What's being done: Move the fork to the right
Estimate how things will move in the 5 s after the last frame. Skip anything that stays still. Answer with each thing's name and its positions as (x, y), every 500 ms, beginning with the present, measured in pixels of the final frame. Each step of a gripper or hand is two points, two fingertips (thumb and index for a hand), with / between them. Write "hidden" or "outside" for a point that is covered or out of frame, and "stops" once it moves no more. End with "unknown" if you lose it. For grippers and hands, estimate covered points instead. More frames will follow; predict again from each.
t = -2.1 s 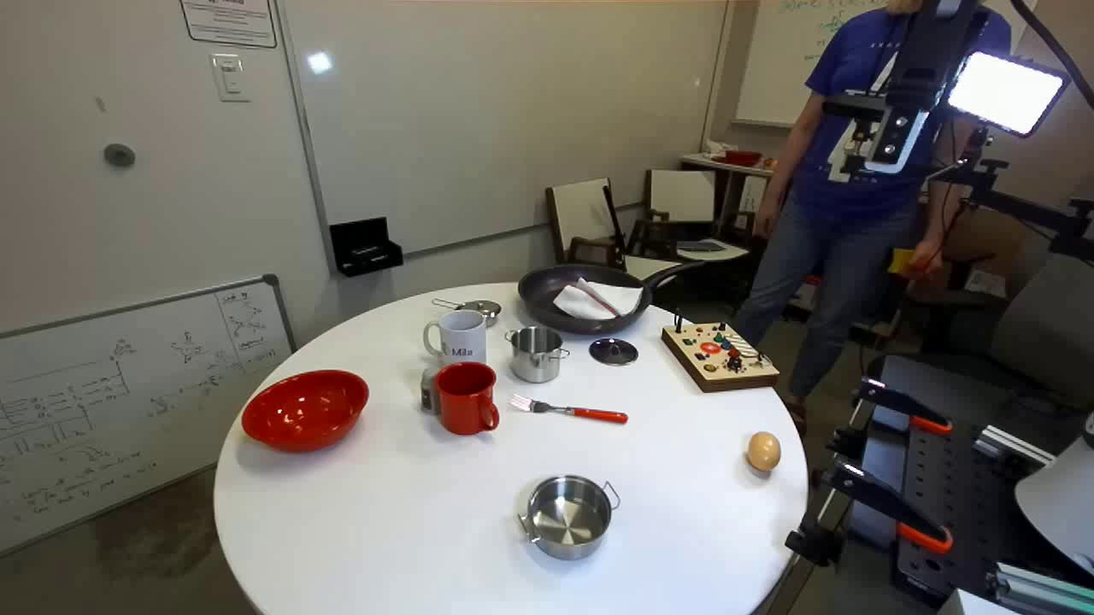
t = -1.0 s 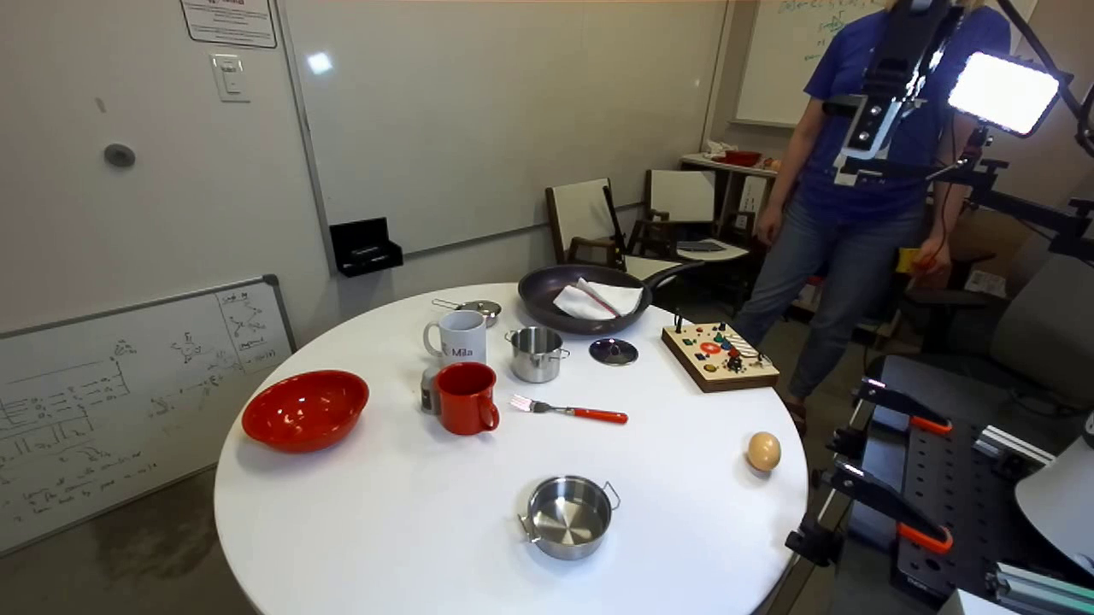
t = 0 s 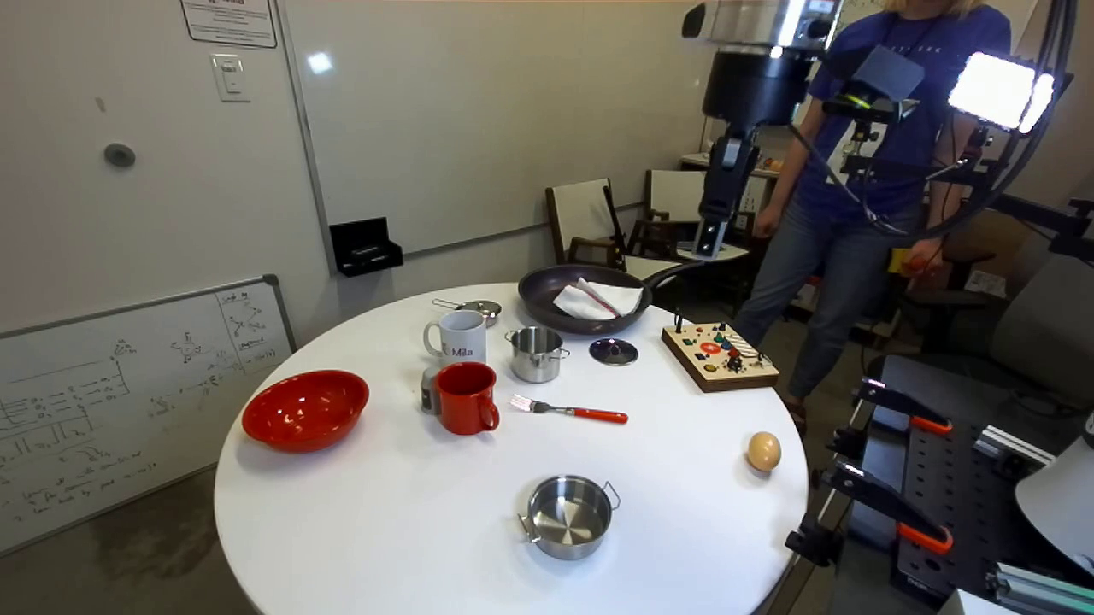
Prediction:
hand on the left: (769, 231)/(757, 239) (767, 185)/(755, 191) (765, 140)/(753, 144) (767, 112)/(761, 116) (771, 98)/(777, 103) (772, 95)/(782, 95) (779, 77)/(788, 70) (769, 105)/(778, 100) (797, 73)/(807, 67) (785, 78)/(785, 68) (774, 82)/(771, 69)
hand on the right: (906, 260)/(904, 273) (907, 259)/(905, 273) (907, 258)/(906, 272) (893, 254)/(891, 267) (868, 246)/(866, 260) (861, 242)/(859, 256) (863, 241)/(862, 255) (869, 246)/(868, 260) (884, 249)/(884, 263) (916, 255)/(914, 269) (927, 260)/(923, 273)
gripper: (709, 229)/(697, 254) (675, 289)/(654, 313) (661, 291)/(636, 313) (641, 300)/(613, 321) (633, 342)/(607, 365) (635, 350)/(606, 373) (636, 344)/(607, 366) (624, 357)/(595, 379) (620, 381)/(595, 406) (615, 395)/(592, 423) (614, 396)/(592, 425)

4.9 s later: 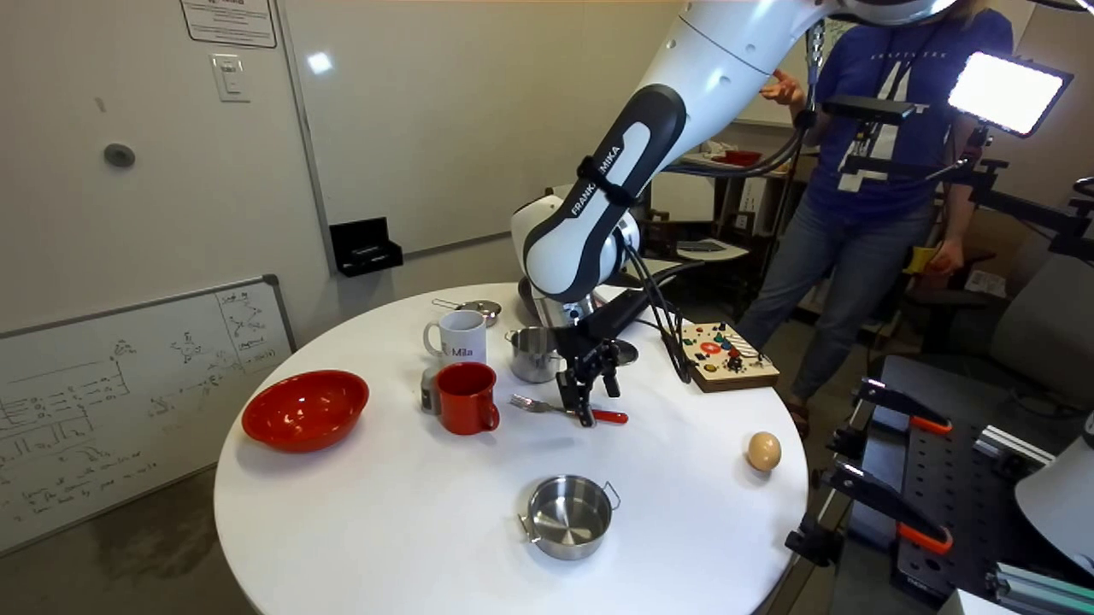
fork with red handle: (569, 410) (569, 410) (569, 410) (568, 410) (571, 408) (576, 405) (586, 397) (613, 377) (633, 362) stops
gripper: (614, 395)/(592, 424) (613, 400)/(592, 428) (611, 402)/(592, 427) (608, 406)/(597, 420) (607, 409)/(603, 415) (607, 409)/(603, 415) (614, 402)/(610, 409) (645, 372)/(645, 379) (661, 349)/(665, 355) (651, 341)/(658, 346) (632, 345)/(641, 348)

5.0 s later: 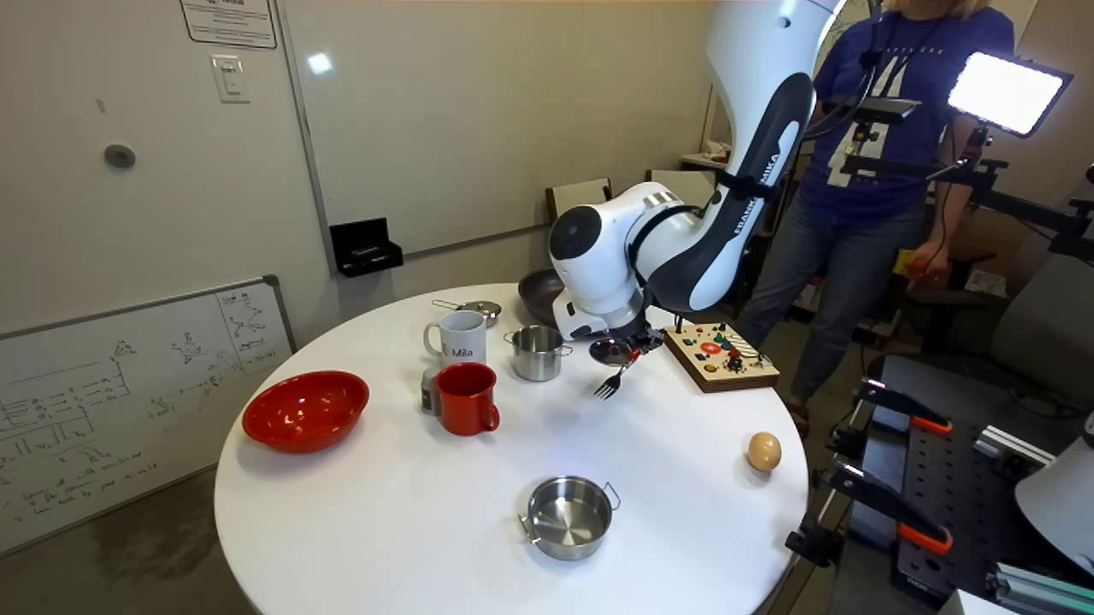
fork with red handle: (629, 359) (642, 342) (656, 318) (667, 311) hidden hidden hidden (674, 315) (675, 329) (665, 349) (661, 353)
hand on the left: outside outside outside outside outside (772, 130)/(762, 135) (776, 234)/(766, 244) stops
gripper: (632, 345)/(641, 348) (646, 325)/(654, 327) (666, 291)/(674, 295) (687, 262)/(697, 266) (692, 251)/(701, 255) (685, 259)/(694, 264) (684, 273)/(692, 277) (682, 283)/(690, 288) (688, 300)/(695, 304) (676, 320)/(683, 323) (665, 326)/(673, 327)

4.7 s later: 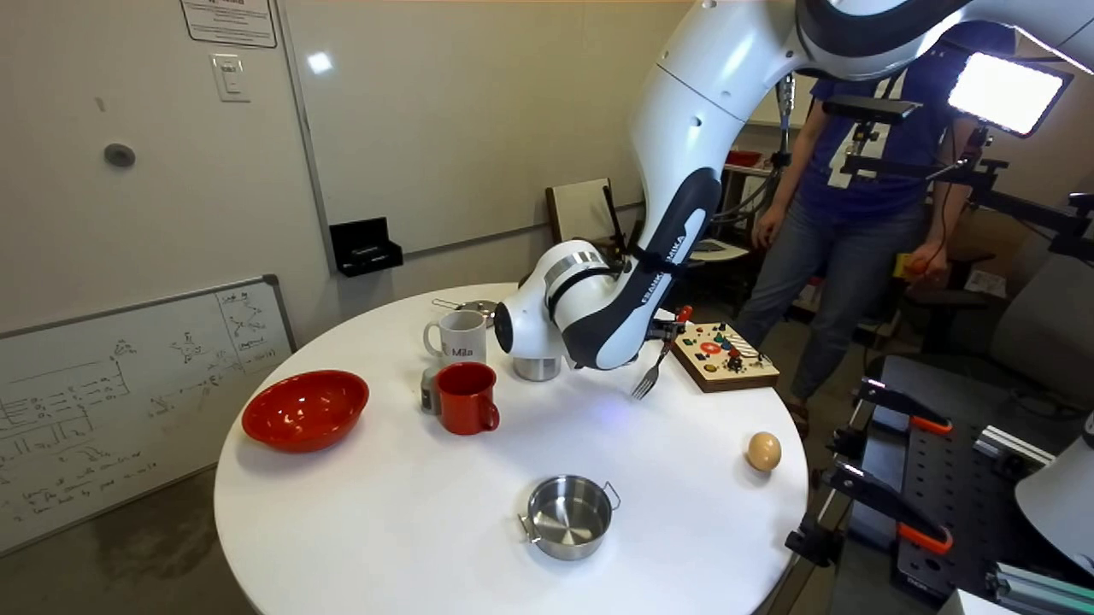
gripper: (672, 324)/(679, 326) (663, 326)/(670, 327) (659, 324)/(667, 323) (660, 322)/(668, 322) (660, 323)/(668, 322) (649, 323)/(675, 320) (639, 314)/(679, 314) (652, 303)/(691, 314) (672, 299)/(704, 316) (691, 314)/(712, 328) (691, 326)/(695, 330)

